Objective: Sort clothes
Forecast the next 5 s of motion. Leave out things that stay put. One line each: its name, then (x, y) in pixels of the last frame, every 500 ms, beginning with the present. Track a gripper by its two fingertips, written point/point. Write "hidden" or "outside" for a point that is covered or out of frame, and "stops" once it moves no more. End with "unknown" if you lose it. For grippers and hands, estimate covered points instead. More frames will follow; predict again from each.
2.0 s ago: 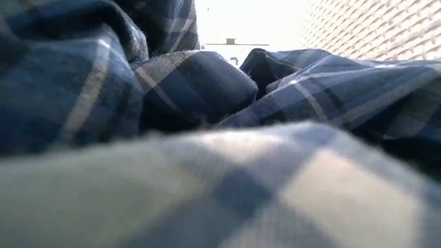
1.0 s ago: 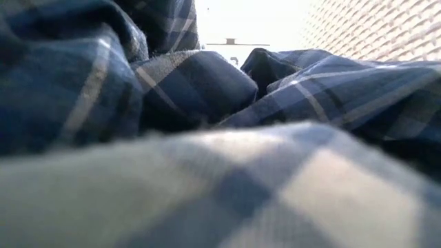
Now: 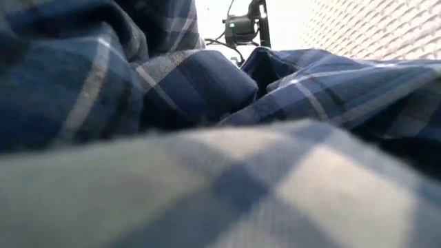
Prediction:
gripper: (231, 103)/(262, 103) (231, 110)/(258, 110) (241, 131)/(255, 131) outside outside outside outside outside outside outside outside

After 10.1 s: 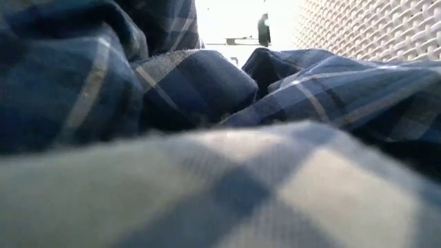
dark grey garment: hidden hidden hidden (228, 37) (222, 38) (217, 40) hidden hidden hidden hidden hidden
gripper: outside outside outside outside outside outside (181, 30)/(189, 34) (175, 39)/(192, 45) (186, 46)/(206, 49) (198, 54)/(219, 52) (220, 20)/(244, 25)

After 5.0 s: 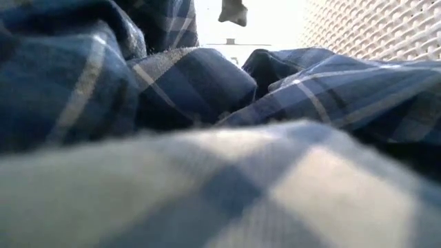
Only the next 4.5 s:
blue plaid shirt: (205, 136) (205, 136) (205, 136) (205, 136) (205, 136) (206, 137) (204, 136) (195, 126) (182, 103) (149, 58)
gripper: (220, 20)/(244, 25) (198, 6)/(212, 14) outside outside outside outside outside outside outside outside

